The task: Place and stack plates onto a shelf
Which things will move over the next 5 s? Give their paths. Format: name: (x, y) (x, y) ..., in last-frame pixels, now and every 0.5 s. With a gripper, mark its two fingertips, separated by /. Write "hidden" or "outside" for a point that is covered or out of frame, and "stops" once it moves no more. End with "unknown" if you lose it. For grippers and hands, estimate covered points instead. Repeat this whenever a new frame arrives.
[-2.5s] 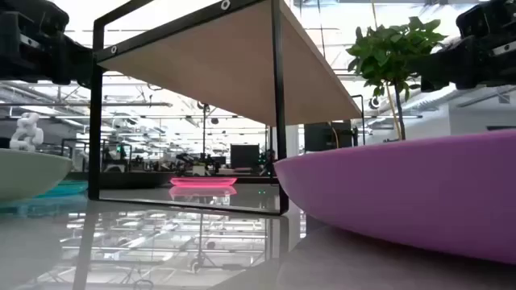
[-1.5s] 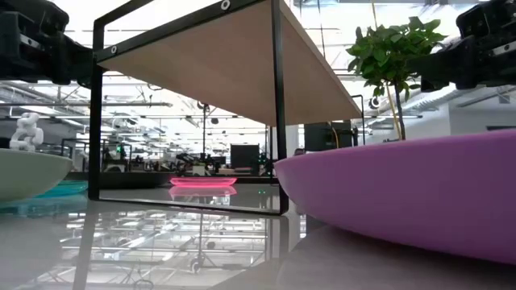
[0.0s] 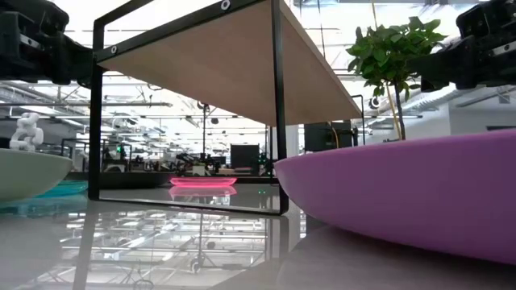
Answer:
robot's left gripper: (121, 59)/(121, 59) (121, 59)/(121, 59) (121, 59)/(121, 59) (121, 59)/(121, 59) (121, 59)/(121, 59) (121, 59)/(121, 59) (121, 59)/(121, 59) (120, 64)/(120, 64) (120, 60)/(120, 60) (112, 12)/(112, 12) outside
robot's right gripper: (407, 72)/(407, 72) (407, 72)/(407, 72) (407, 72)/(407, 72) (407, 57)/(407, 57) (409, 0)/(409, 0) outside outside outside (388, 20)/(388, 20) (386, 49)/(386, 49) (406, 86)/(406, 86)

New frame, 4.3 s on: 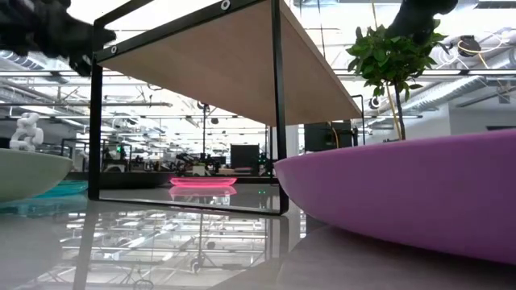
dark green plate: hidden hidden hidden hidden hidden hidden hidden hidden hidden (468, 142) (462, 97)
robot's left gripper: (114, 34)/(114, 34) outside (127, 9)/(127, 9) (127, 27)/(127, 27) (122, 22)/(122, 22) (126, 21)/(126, 21) stops
robot's right gripper: (385, 36)/(385, 36) (395, 72)/(395, 72) (420, 97)/(420, 97) (455, 121)/(455, 121) outside outside outside outside outside outside outside

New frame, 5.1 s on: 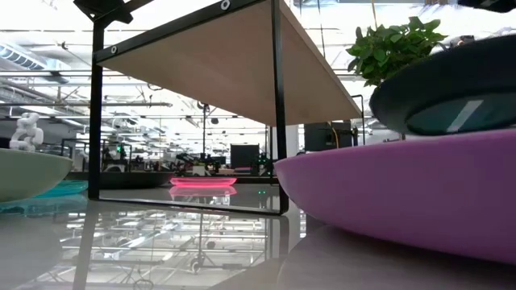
dark green plate: (461, 89) (456, 57) (436, 44) (395, 41) (347, 44) (317, 60) (314, 74) (314, 77) (315, 77) (316, 79) (318, 81)
robot's left gripper: (128, 18)/(128, 18) (128, 18)/(128, 18) (132, 20)/(132, 20) (132, 20)/(132, 20) (138, 10)/(138, 10) (141, 5)/(141, 5) stops
robot's right gripper: outside outside (474, 5)/(474, 5) (416, 19)/(416, 19) (359, 21)/(359, 21) (325, 48)/(325, 48) (322, 63)/(322, 63) (322, 63)/(322, 63) (323, 63)/(322, 63) (317, 59)/(317, 59) (310, 51)/(307, 53)

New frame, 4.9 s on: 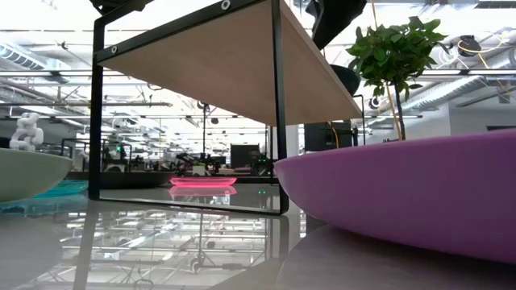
translucent teal plate: (34, 188) (34, 188) (34, 188) (34, 188) (34, 188) (34, 188) (34, 188) (34, 188) (34, 184) (38, 153) (52, 97)
robot's left gripper: (141, 5)/(141, 5) (137, 10)/(137, 10) (63, 43)/(62, 43) outside outside outside outside outside outside outside outside
robot's right gripper: (312, 56)/(311, 57) (317, 5)/(312, 9) outside outside outside outside outside outside outside outside outside

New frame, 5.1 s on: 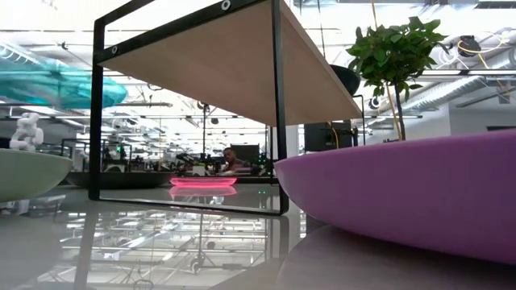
translucent teal plate: (56, 86) (76, 50) (123, 33) (158, 21) (194, 16) (203, 18) (212, 20) hidden hidden hidden hidden
robot's left gripper: outside (2, 34)/(2, 34) (64, 30)/(64, 30) (106, 16)/(106, 16) (142, 13)/(142, 13) (161, 22)/(161, 22) (170, 17)/(169, 17) (174, 16)/(169, 16) (181, 12)/(176, 11) outside outside

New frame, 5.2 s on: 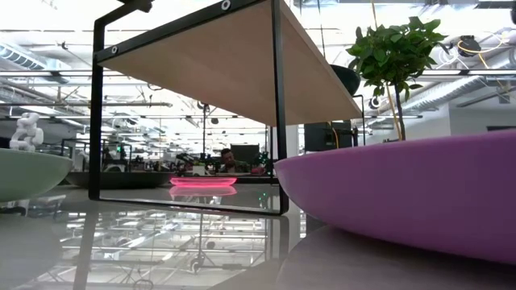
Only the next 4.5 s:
purple plate: (447, 193) (447, 193) (449, 193) (456, 184) (456, 138) (456, 85) (461, 47) (453, 30) (434, 18) (403, 15)
robot's left gripper: (148, 7)/(144, 6) (154, 6)/(151, 5) (155, 7)/(152, 5) (162, 12)/(159, 11) stops

